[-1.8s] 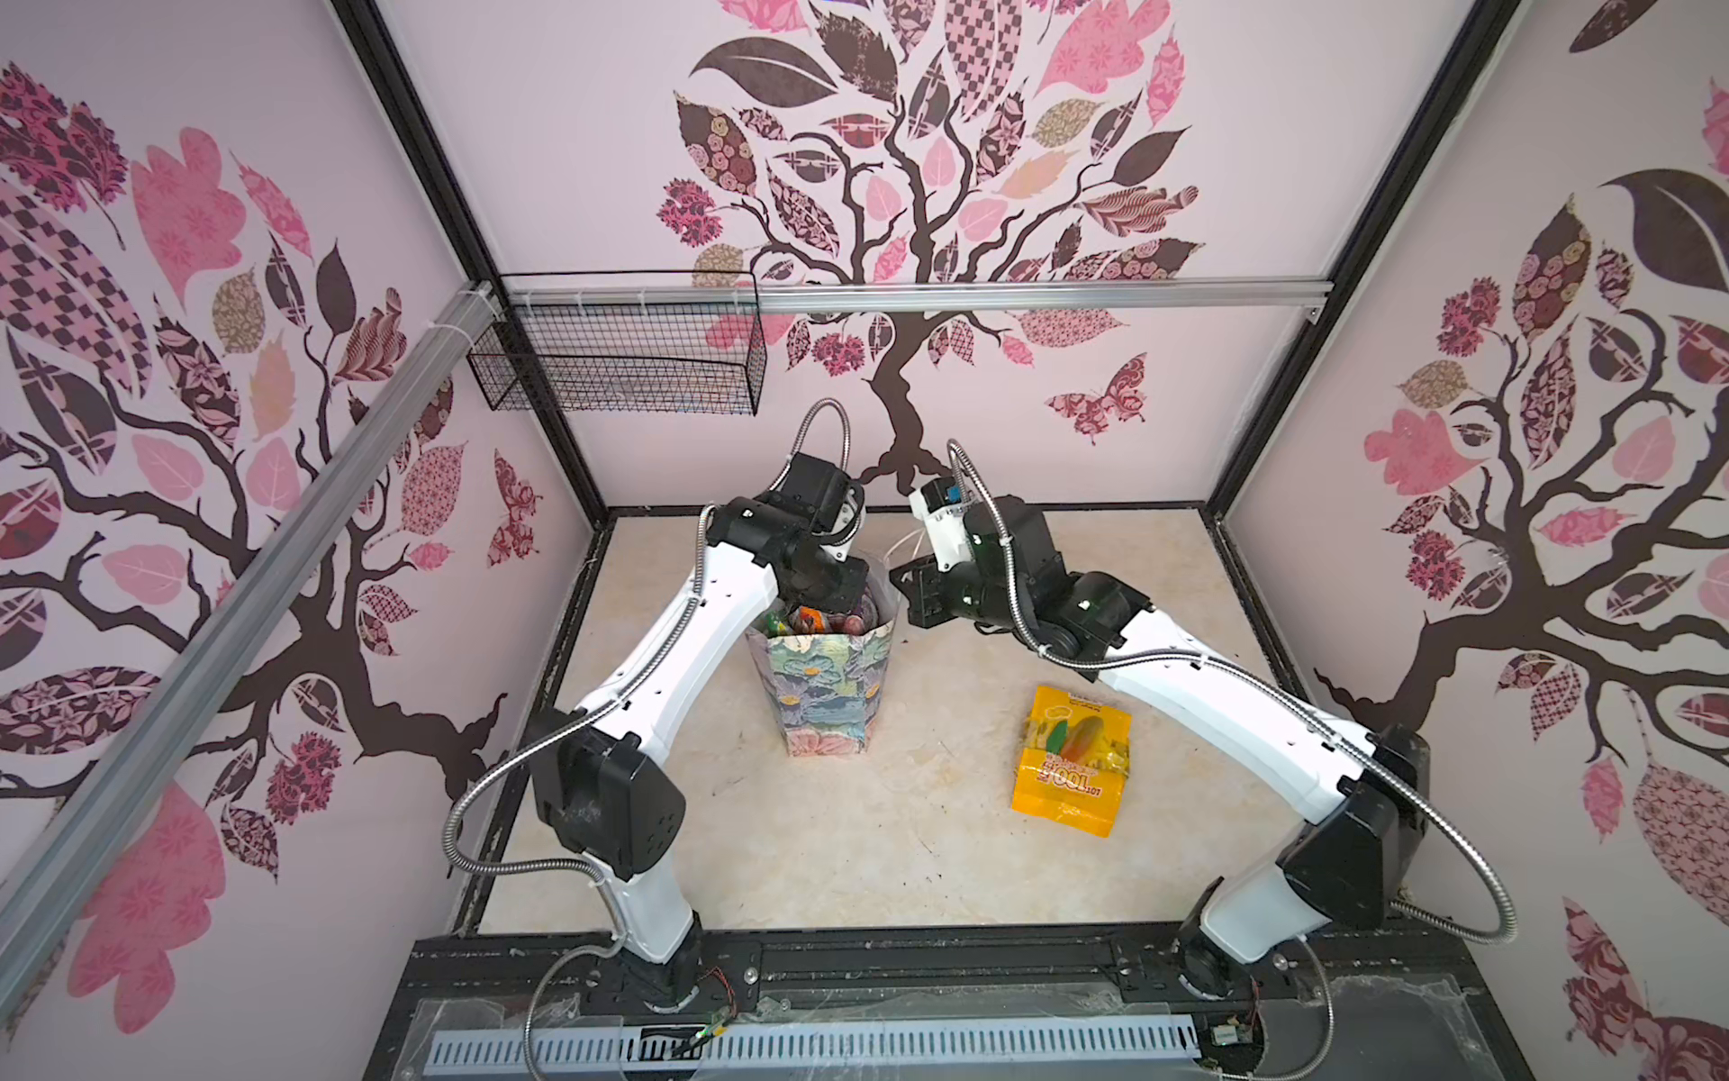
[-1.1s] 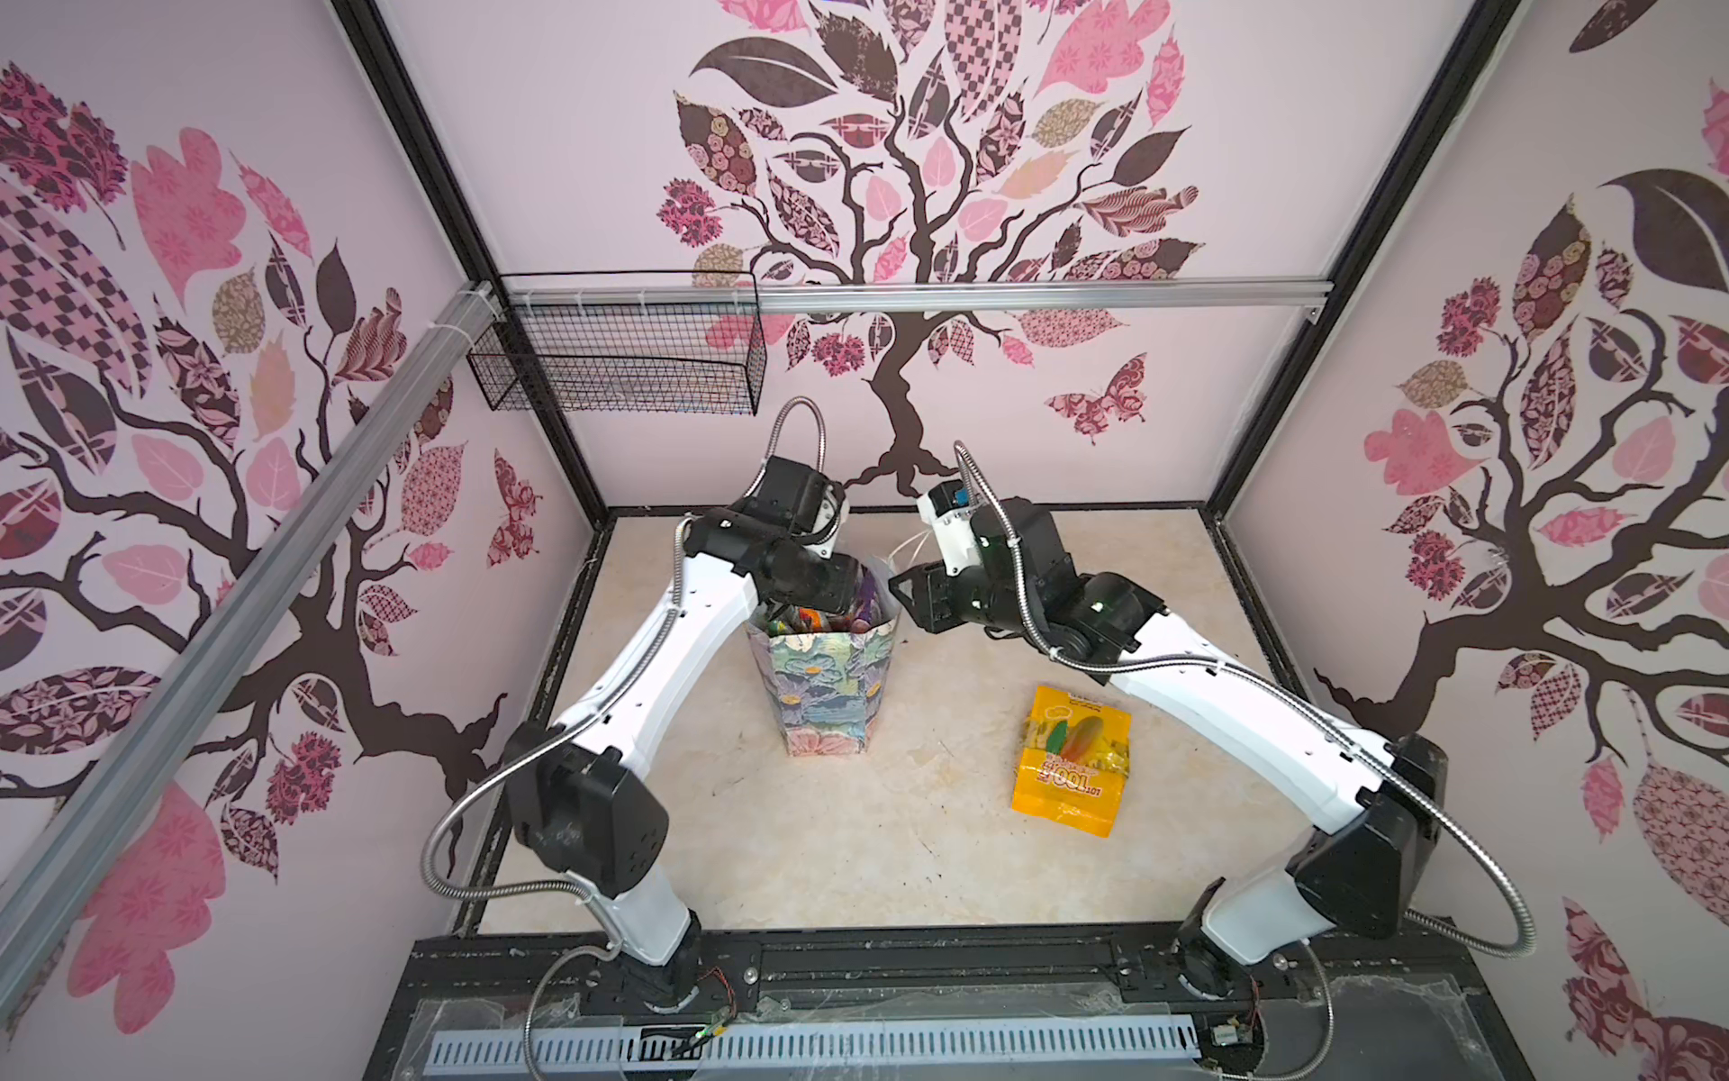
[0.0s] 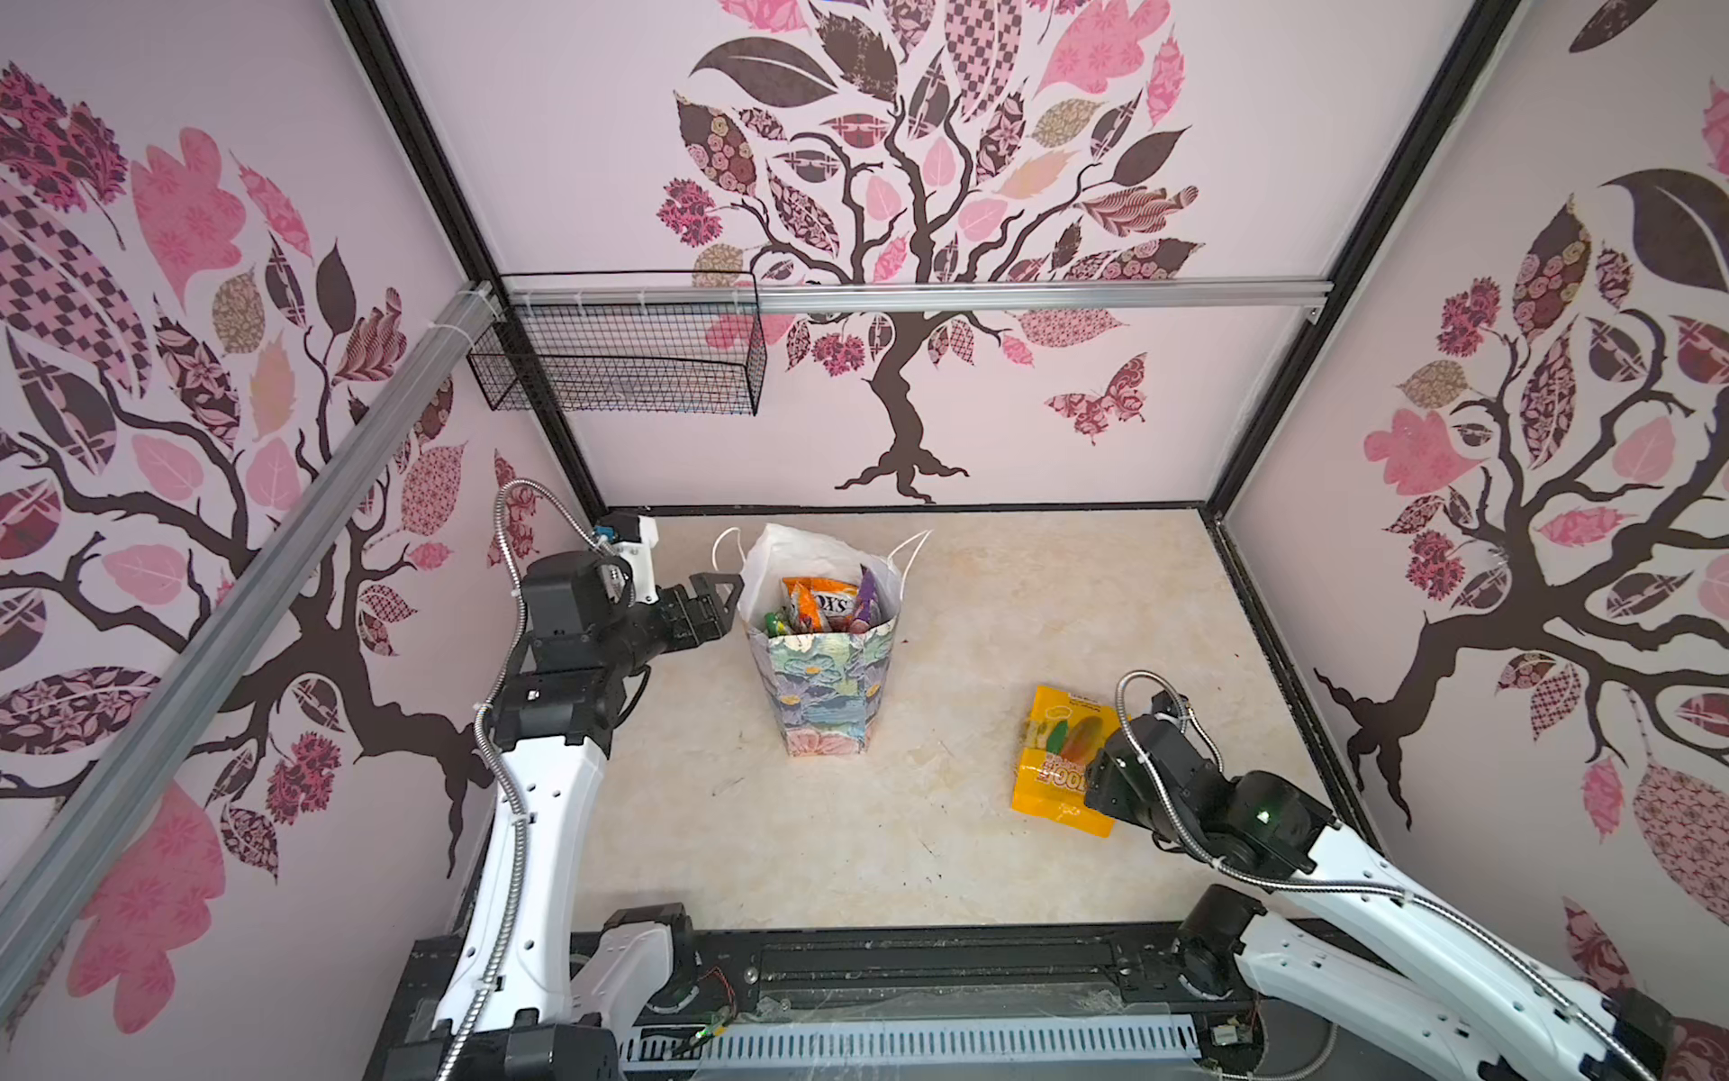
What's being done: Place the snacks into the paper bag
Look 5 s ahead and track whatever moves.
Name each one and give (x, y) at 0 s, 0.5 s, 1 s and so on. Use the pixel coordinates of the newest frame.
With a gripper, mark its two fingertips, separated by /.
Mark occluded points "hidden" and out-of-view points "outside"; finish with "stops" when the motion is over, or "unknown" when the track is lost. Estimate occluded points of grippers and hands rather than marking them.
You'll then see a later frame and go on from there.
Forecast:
yellow snack pouch: (1072, 757) (1072, 757) (1062, 754) (1050, 752) (1050, 749) (1051, 747) (1055, 744) (1058, 735) (1063, 718) (1062, 689) (1064, 662)
right gripper: (1089, 768)/(1089, 800) (1086, 784)/(1086, 816) (1056, 797)/(1054, 822) (1038, 793)/(1033, 813) (1037, 785)/(1031, 802) (1039, 780)/(1034, 796) (1036, 751)/(1030, 767) (1043, 707)/(1043, 721) (1048, 680)/(1052, 691) (1046, 653)/(1052, 664) (1048, 622)/(1054, 632)

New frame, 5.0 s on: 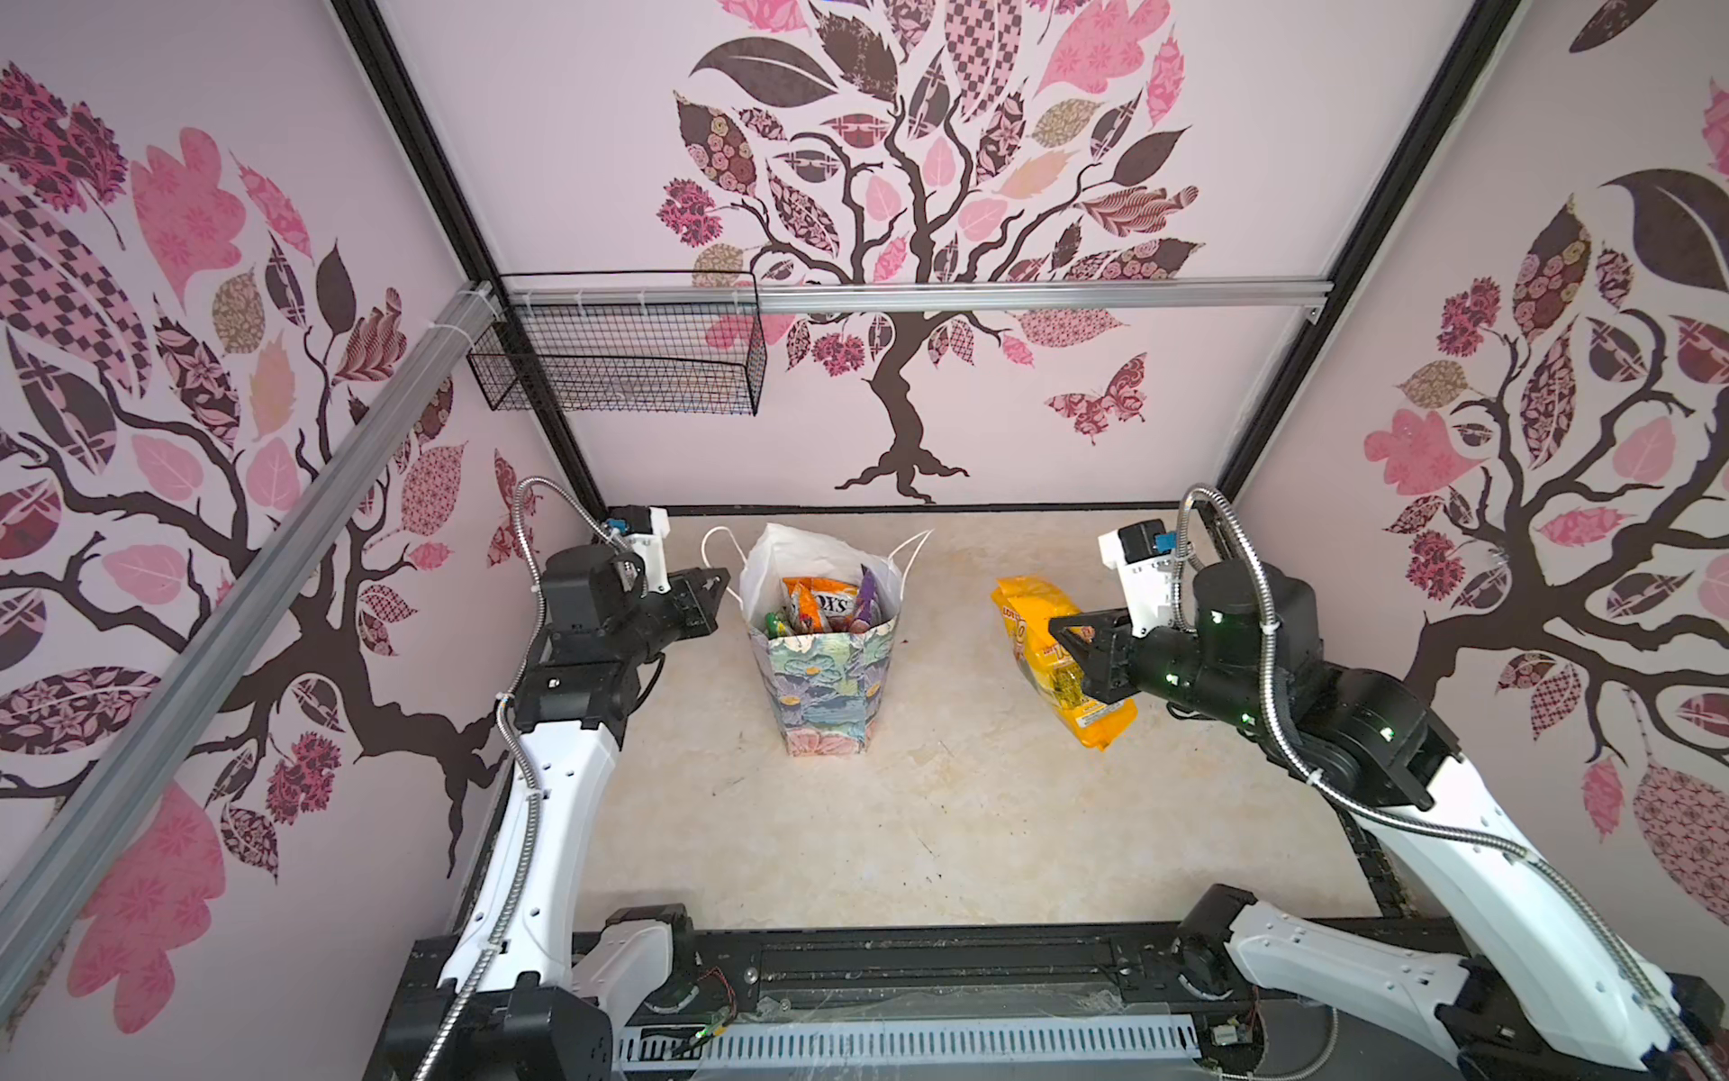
yellow snack pouch: (1064, 662) (1044, 630) (966, 551) (866, 509) (835, 524) (819, 542) (811, 559) (816, 566) (823, 581) stops
right gripper: (1048, 622)/(1054, 632) (1028, 576)/(1033, 589) (949, 497)/(954, 508) (846, 447)/(851, 458) (807, 466)/(813, 477) (785, 489)/(791, 500) (775, 505)/(781, 516) (782, 521)/(787, 532) (794, 548)/(800, 559) (819, 563)/(835, 593) (811, 522)/(834, 559)

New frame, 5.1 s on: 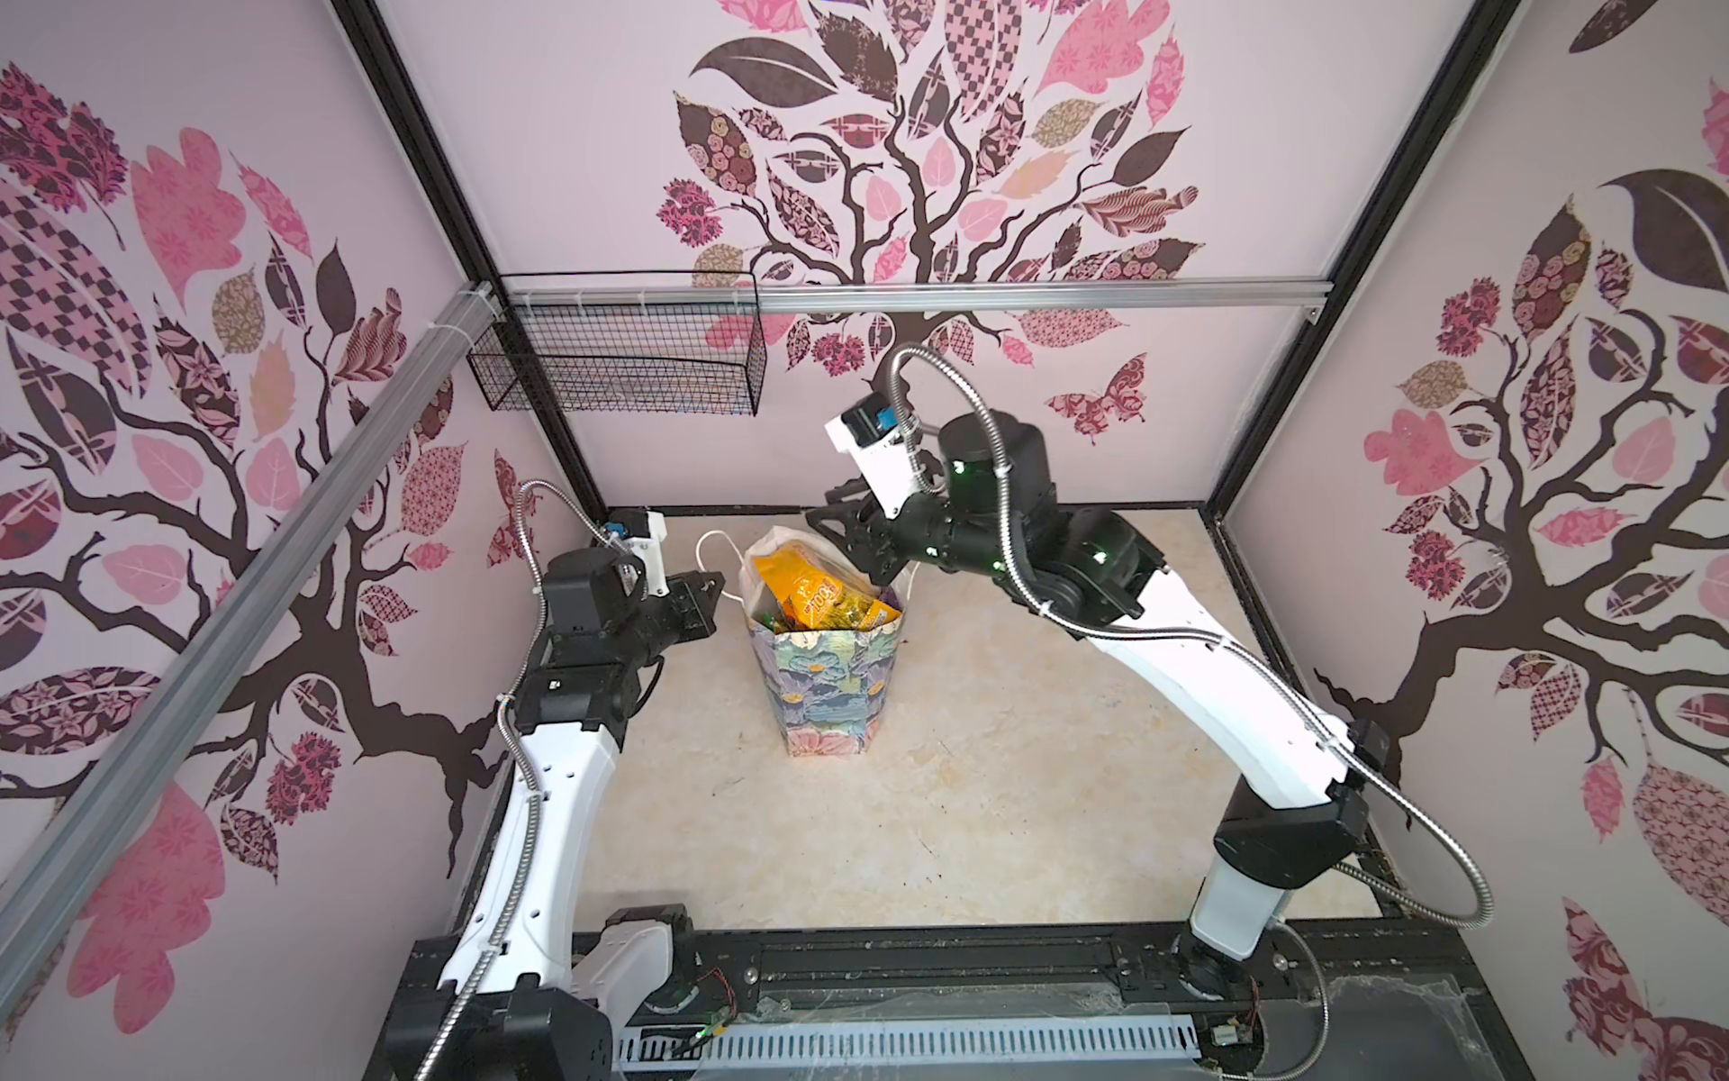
yellow snack pouch: (824, 595) (824, 595) (824, 595) (823, 597) (822, 602) (821, 607) (819, 616) (816, 624) (816, 623) (813, 611) (854, 619)
floral paper bag: (824, 646) (824, 646) (824, 646) (823, 647) (822, 648) (821, 649) (820, 650) (819, 651) (819, 651) (821, 651) (862, 657)
left gripper: (727, 584)/(716, 573) (719, 540)/(716, 516) (797, 556)/(794, 534) (824, 575)/(818, 560) (828, 580)/(816, 573) (825, 594)/(812, 589) (822, 614)/(808, 609) (819, 638)/(805, 632) (826, 630)/(813, 623) (813, 551)/(811, 530) (769, 576)/(761, 542)
right gripper: (808, 511)/(832, 549) (932, 576)/(954, 611) (908, 568)/(921, 589) (900, 562)/(907, 575) (900, 562)/(905, 573) (898, 566)/(903, 577) (894, 572)/(899, 581) (889, 578)/(894, 586) (890, 588)/(895, 596) (908, 570)/(913, 581) (946, 577)/(956, 596)

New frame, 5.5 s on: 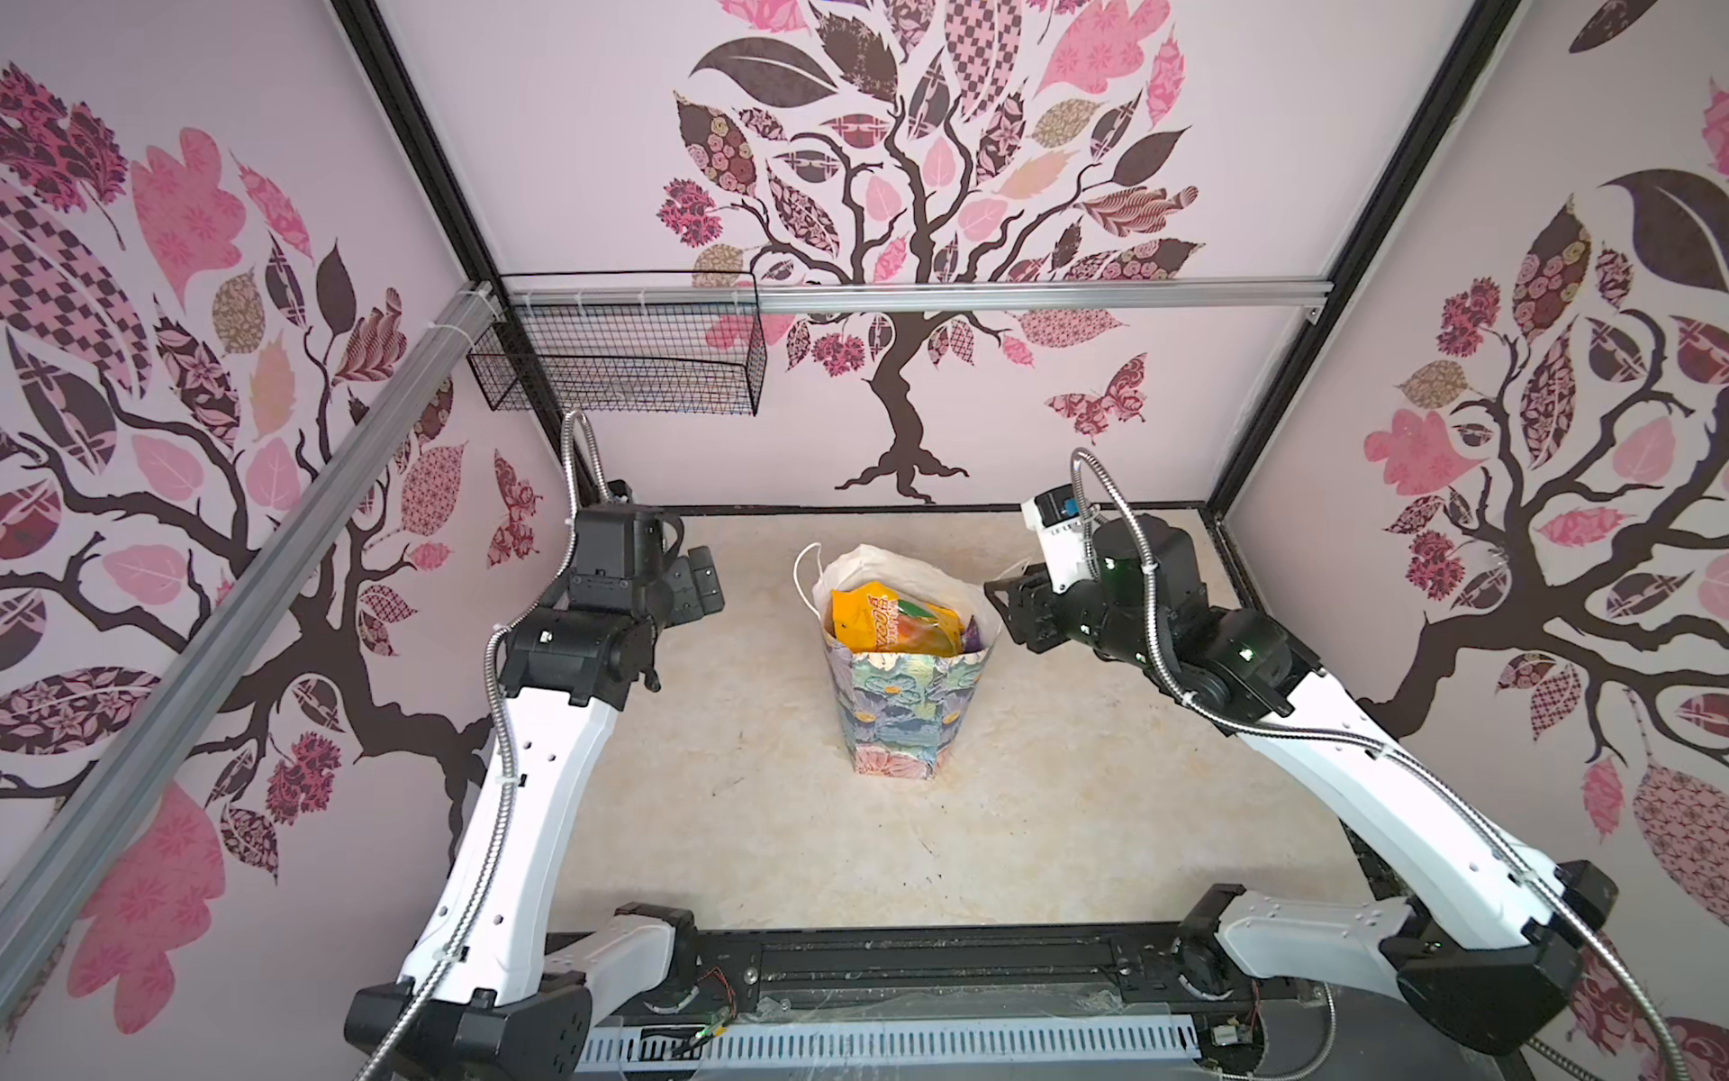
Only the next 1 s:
left gripper: (724, 600)/(710, 554) (717, 645)/(679, 628) (728, 654)/(647, 666)
right gripper: (983, 584)/(1000, 611) (1119, 581)/(1107, 623) (1121, 651)/(1194, 662)

